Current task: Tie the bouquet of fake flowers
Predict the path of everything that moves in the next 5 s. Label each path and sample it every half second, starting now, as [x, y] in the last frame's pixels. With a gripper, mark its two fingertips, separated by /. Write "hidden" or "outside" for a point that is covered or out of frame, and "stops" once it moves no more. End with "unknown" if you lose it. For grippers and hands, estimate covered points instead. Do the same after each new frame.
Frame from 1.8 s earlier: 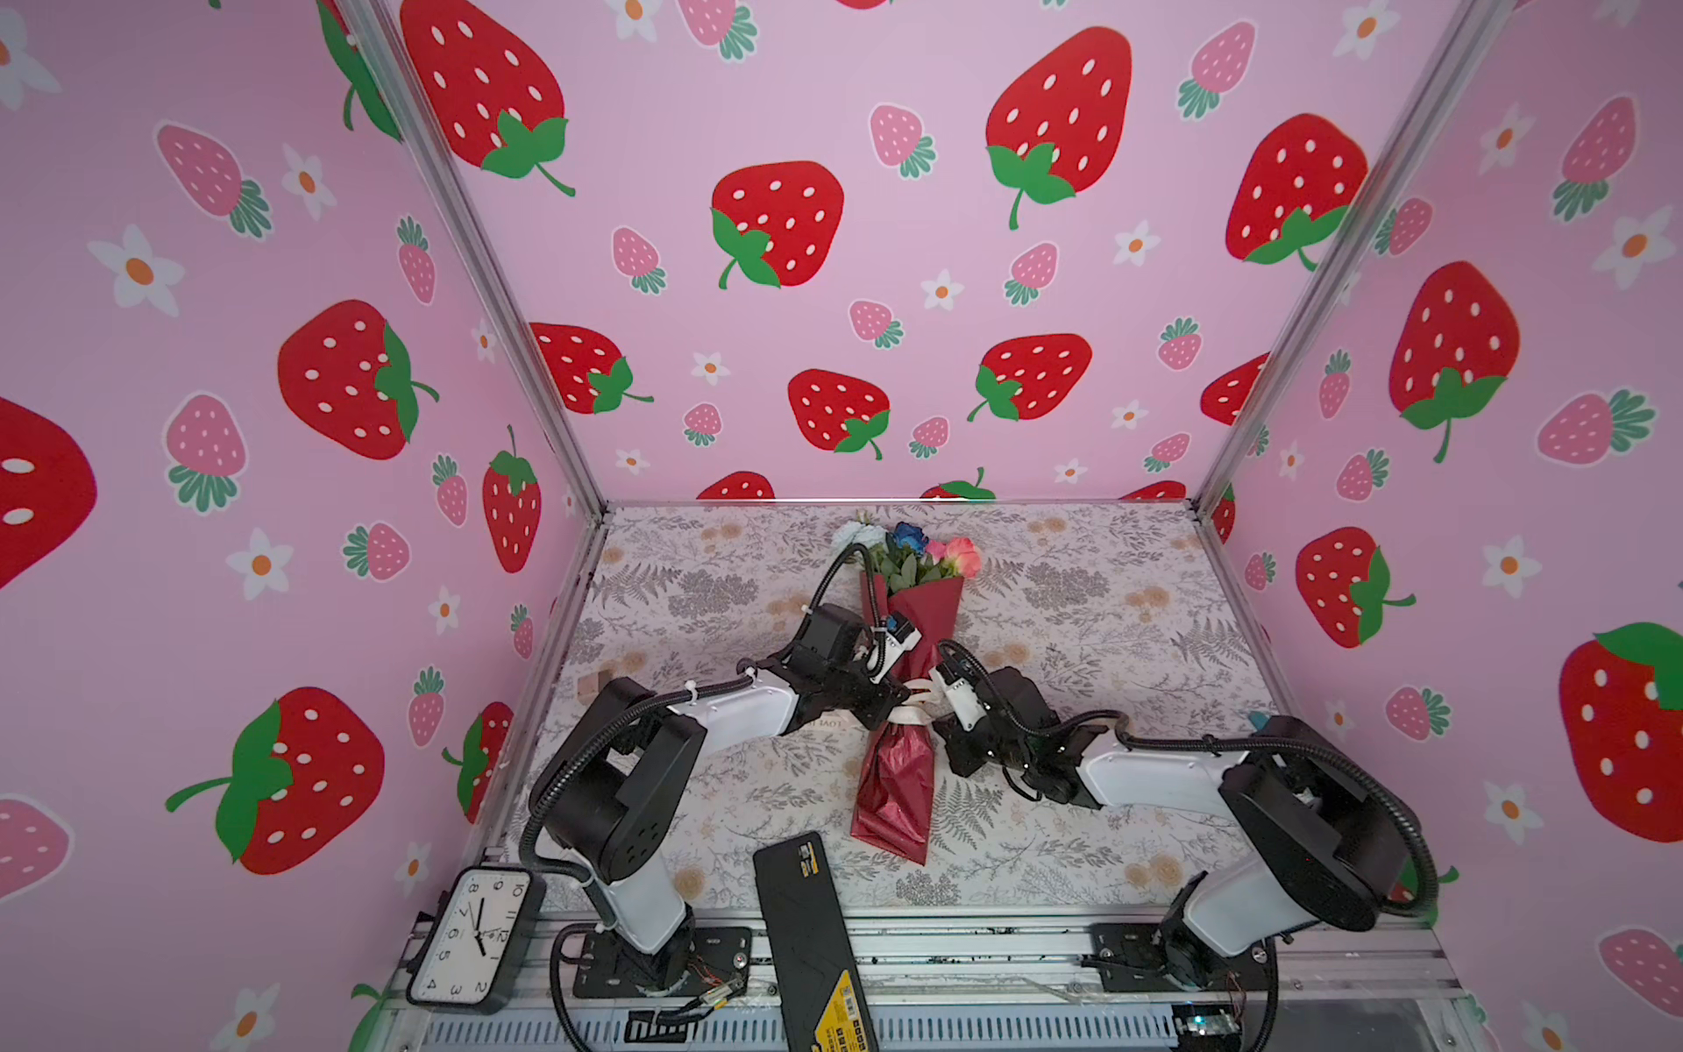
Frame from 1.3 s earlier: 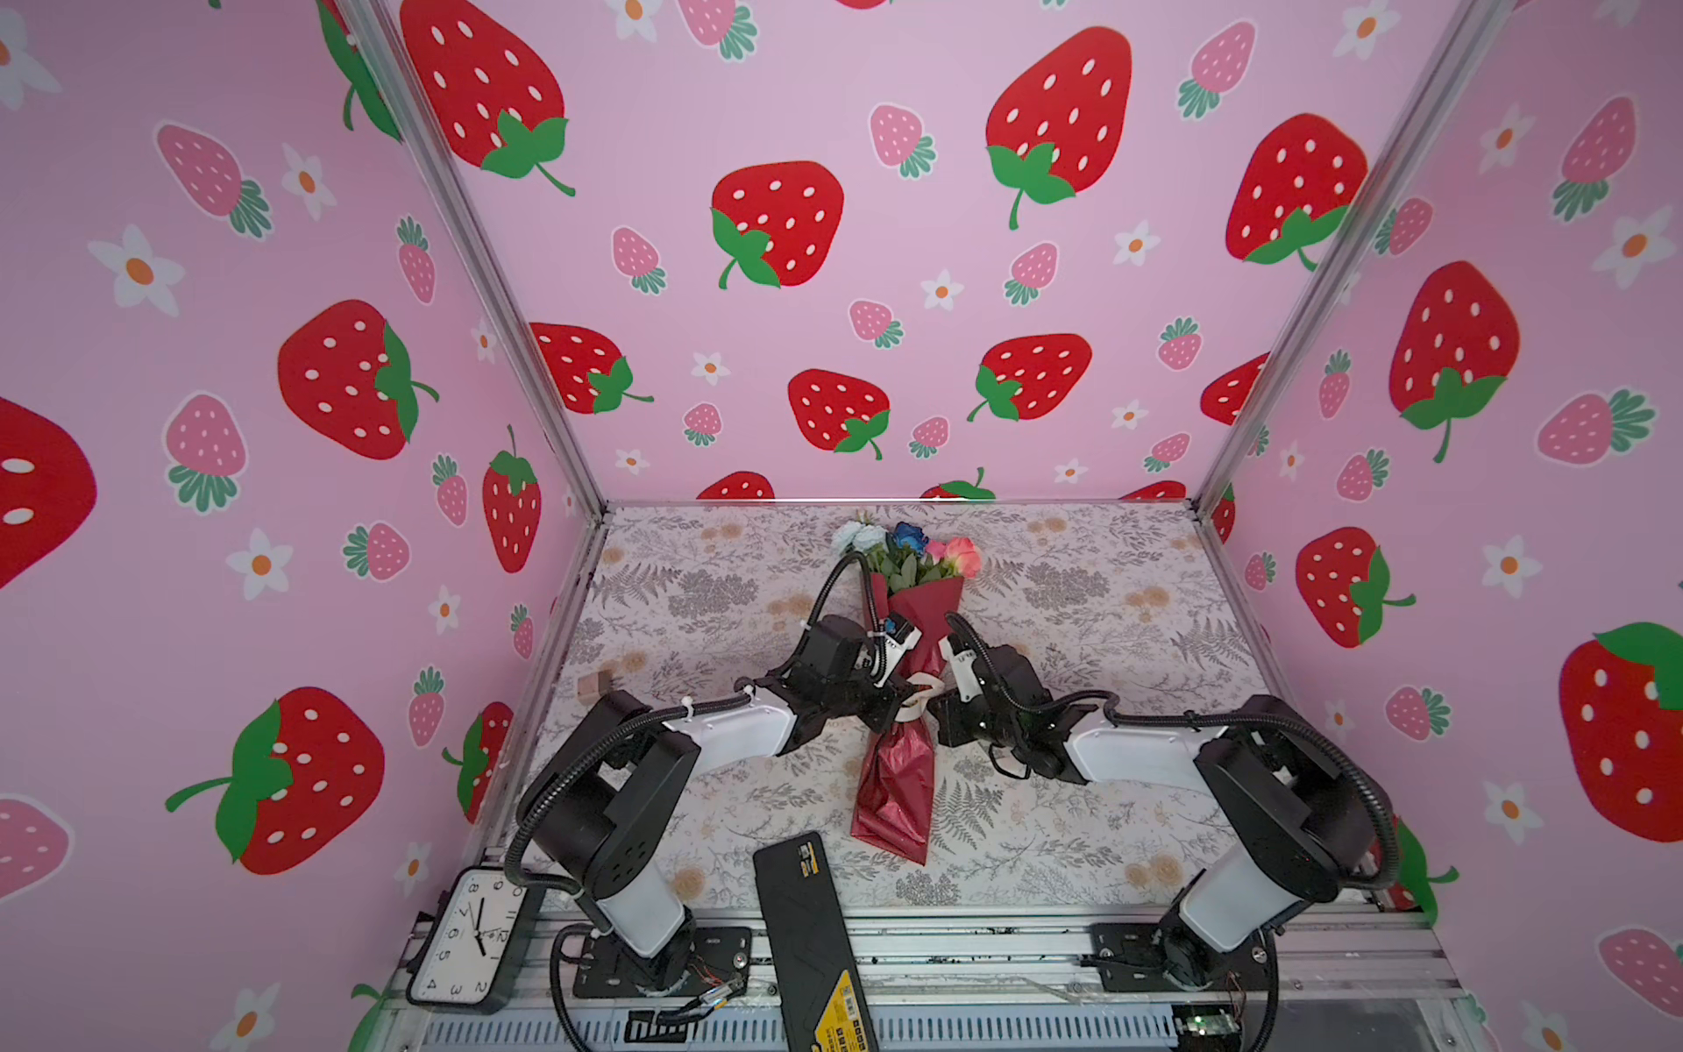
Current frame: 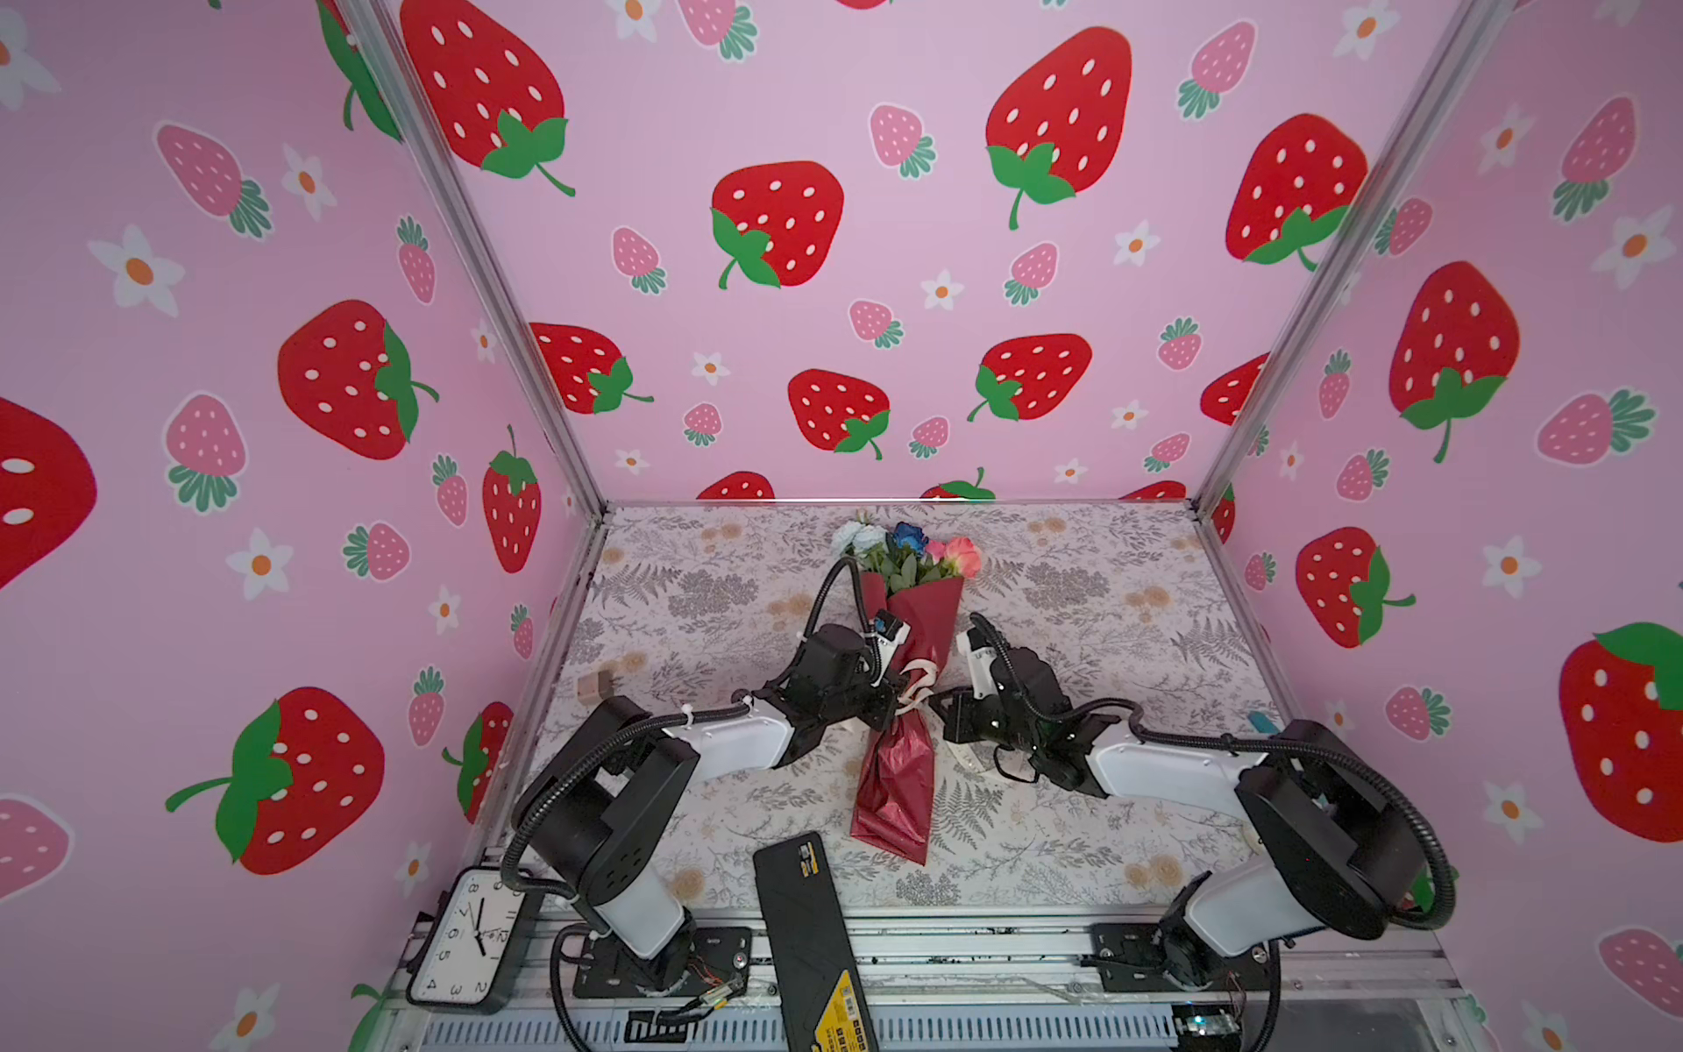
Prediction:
right gripper: [934, 692]/[931, 705] [920, 681]/[917, 696] stops

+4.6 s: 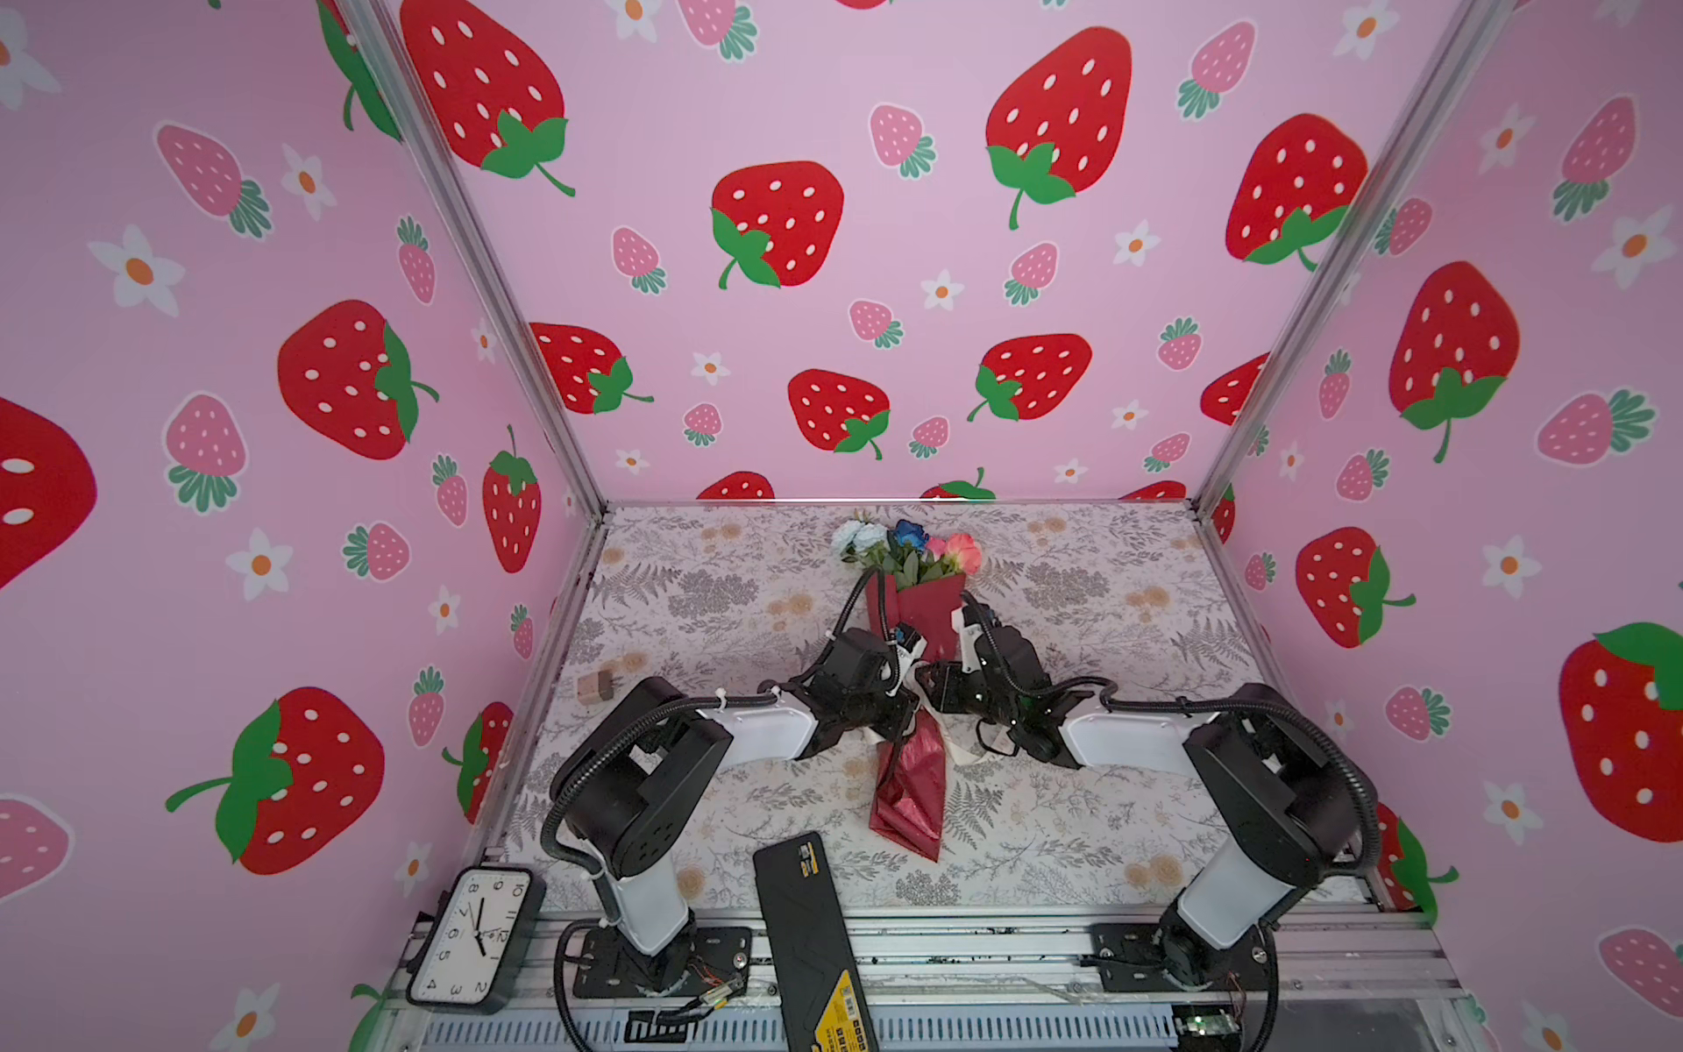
left gripper: [920, 702]/[910, 721] [920, 702]/[910, 721] [919, 700]/[909, 719] [913, 690]/[903, 711] [906, 681]/[898, 704] [909, 679]/[901, 700] [916, 681]/[908, 702] [920, 670]/[910, 691] stops

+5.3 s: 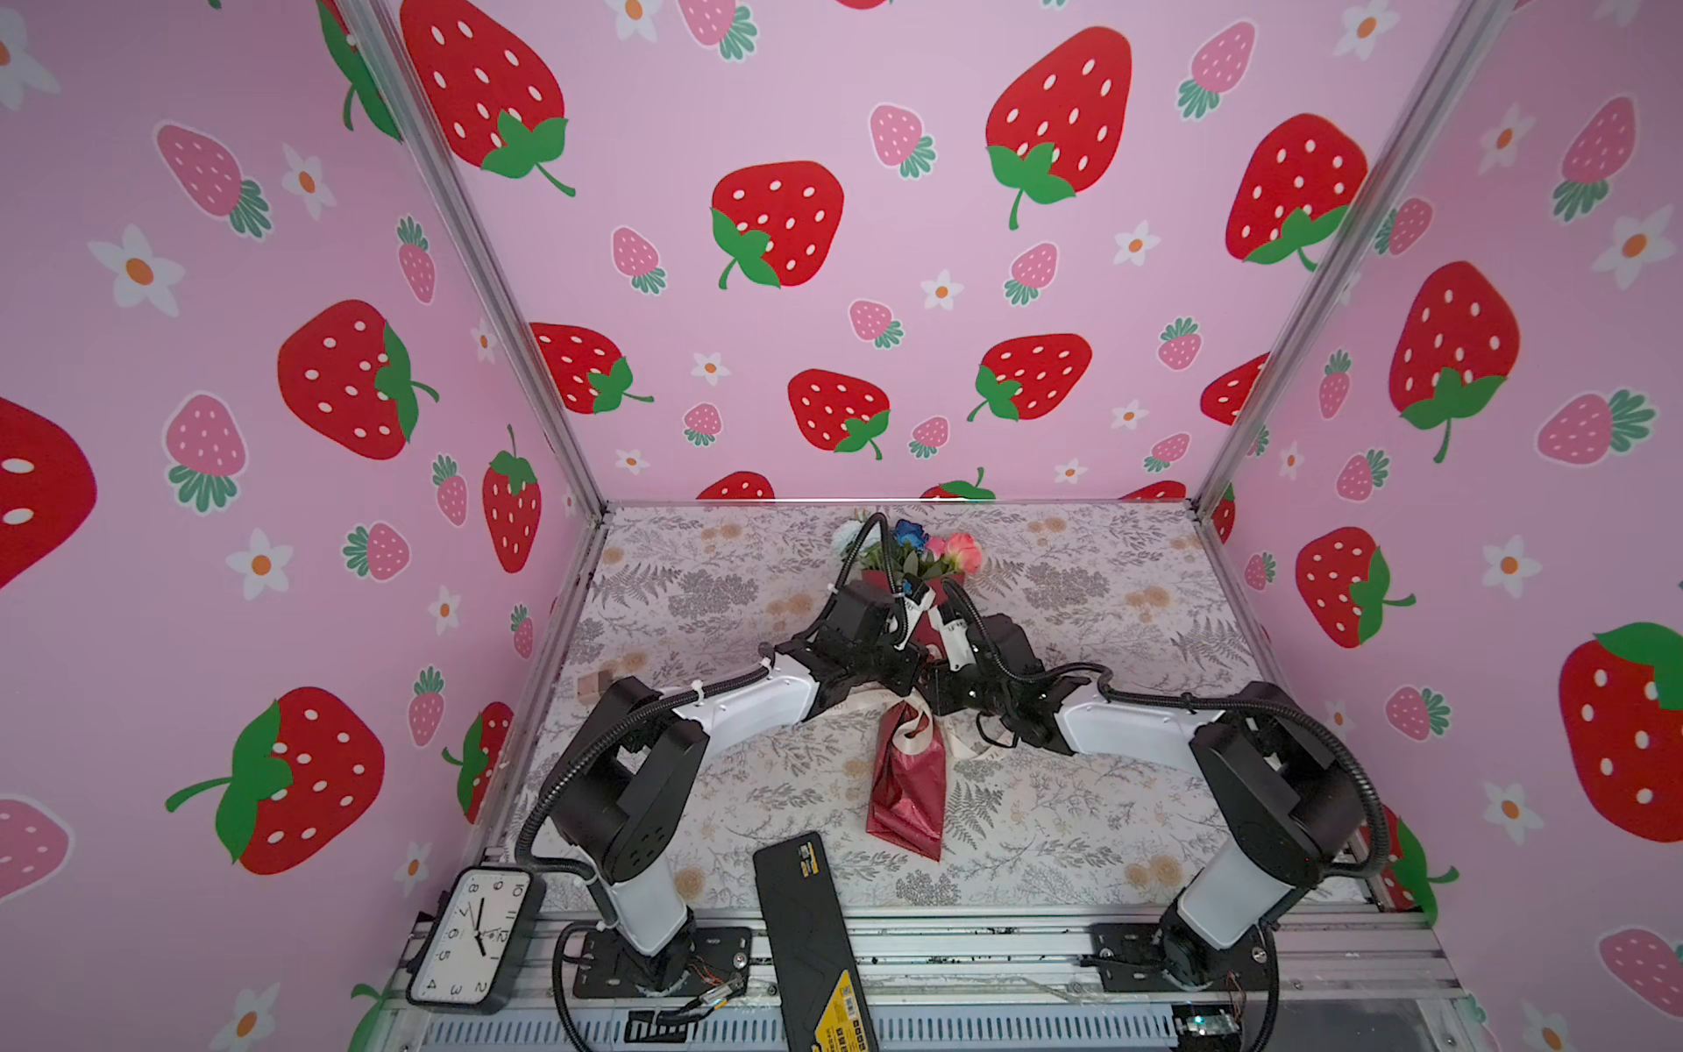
left gripper: [928, 663]/[918, 681] [902, 683]/[886, 707] [916, 737]/[896, 754] [922, 752]/[903, 766] [912, 738]/[894, 755] [891, 730]/[877, 750] [874, 723]/[863, 744] [859, 716]/[851, 737] [844, 709]/[839, 730] [832, 709]/[829, 729] [820, 709]/[819, 727]
right gripper: [920, 671]/[920, 689] [917, 667]/[917, 685] [913, 663]/[913, 681] [913, 663]/[913, 681] [919, 665]/[919, 683] [937, 663]/[937, 682] [951, 667]/[952, 685] [964, 672]/[965, 689] [976, 677]/[978, 693] stops

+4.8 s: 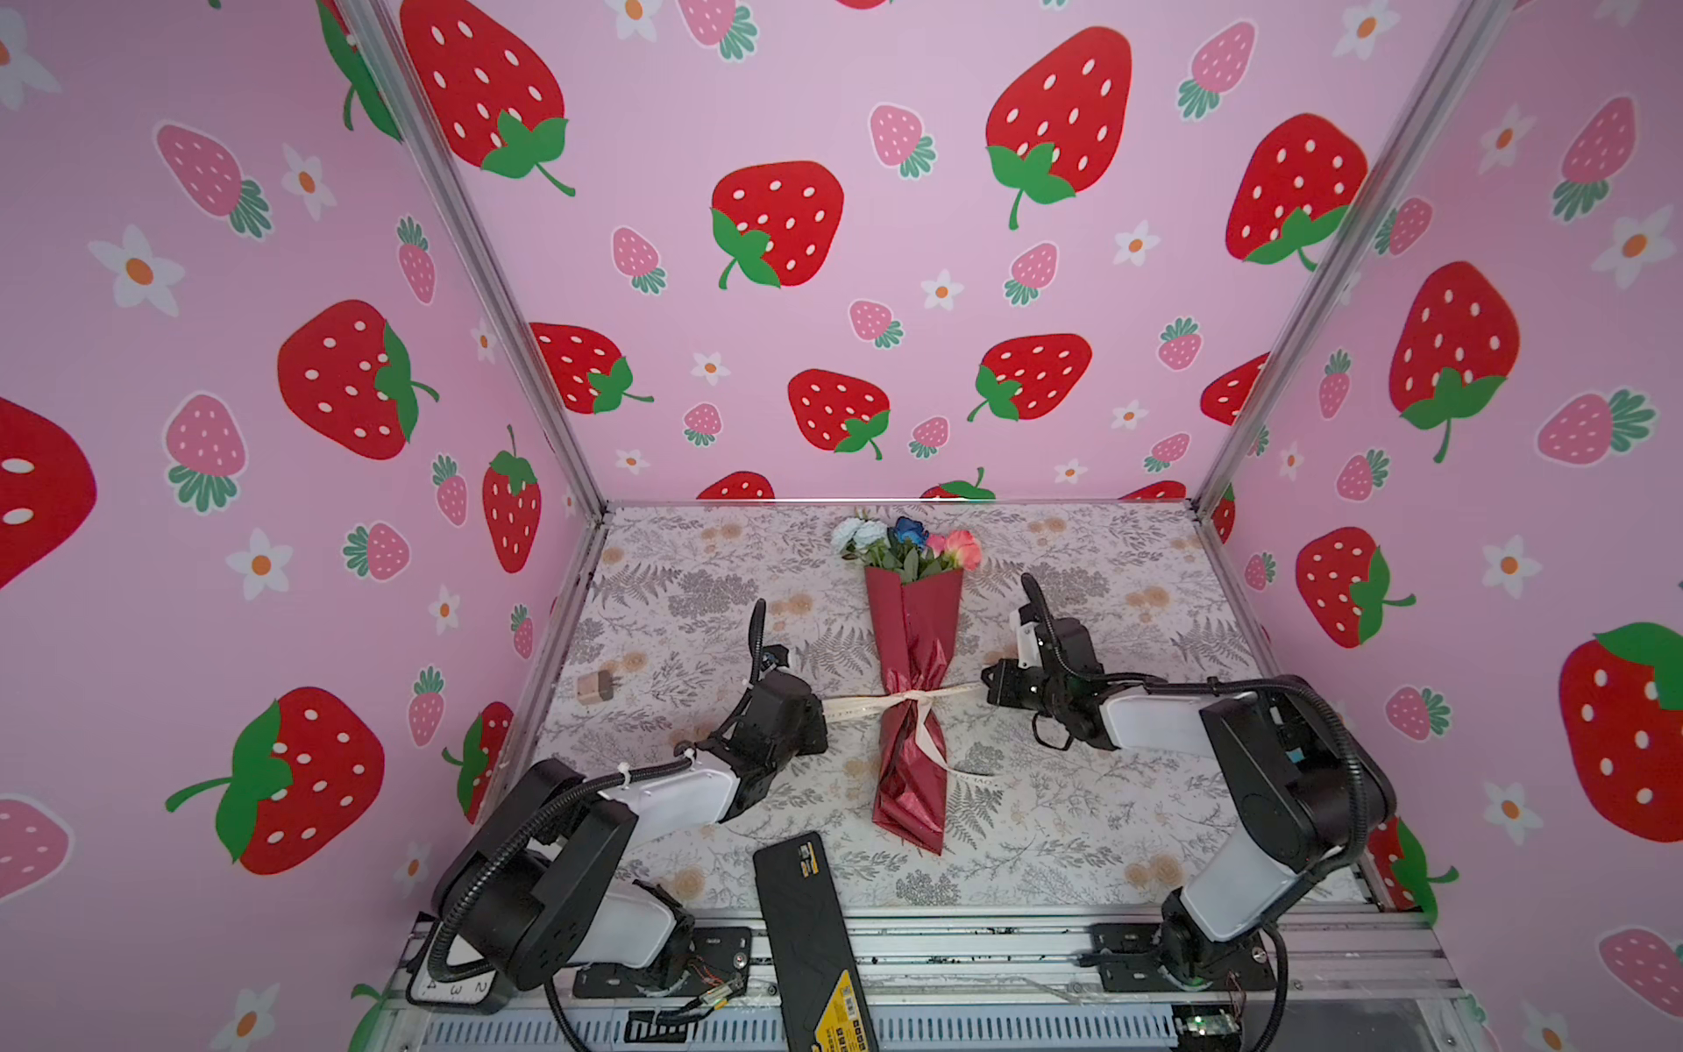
cream ribbon: [907, 710] [902, 707] [900, 703] [895, 696] [892, 693] [890, 691] [887, 690] stops
left gripper: [826, 710]/[823, 729] [813, 707]/[813, 726] [813, 701]/[813, 721] [811, 685]/[813, 706] [815, 680]/[815, 709] [821, 678]/[818, 719] [810, 676]/[809, 727] [731, 674]/[749, 732] [702, 672]/[725, 725] [698, 667]/[717, 713] [719, 651]/[730, 699]
right gripper: [984, 673]/[984, 689] [989, 665]/[989, 681] [987, 656]/[989, 672] [982, 644]/[985, 660] [1002, 638]/[1004, 663] [1028, 633]/[1029, 670] [1058, 633]/[1056, 680] [1101, 654]/[1090, 702] [1124, 655]/[1107, 704] [1138, 648]/[1117, 699] [1143, 644]/[1125, 697]

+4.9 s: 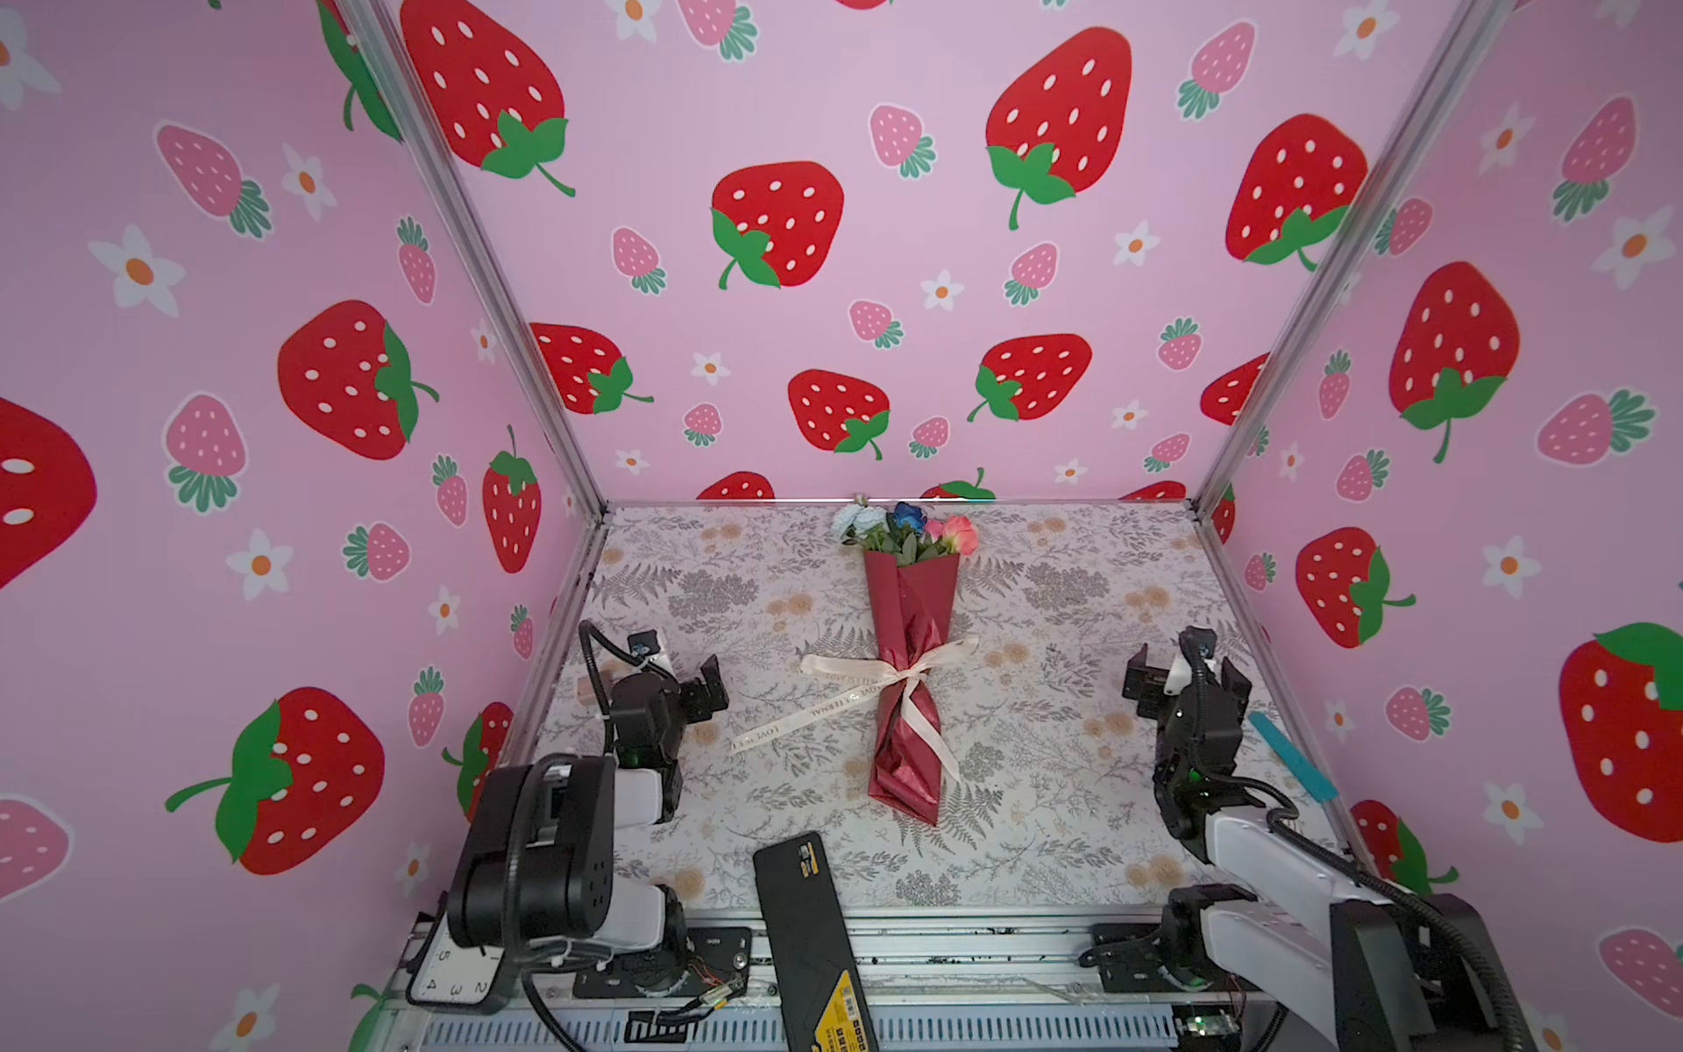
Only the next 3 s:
left gripper: [713, 655]/[726, 702] [744, 636]/[744, 684] stops
right gripper: [1144, 642]/[1125, 694] [1141, 655]/[1123, 707] [1121, 637]/[1108, 692] [1108, 630]/[1100, 683] [1091, 634]/[1091, 689] stops

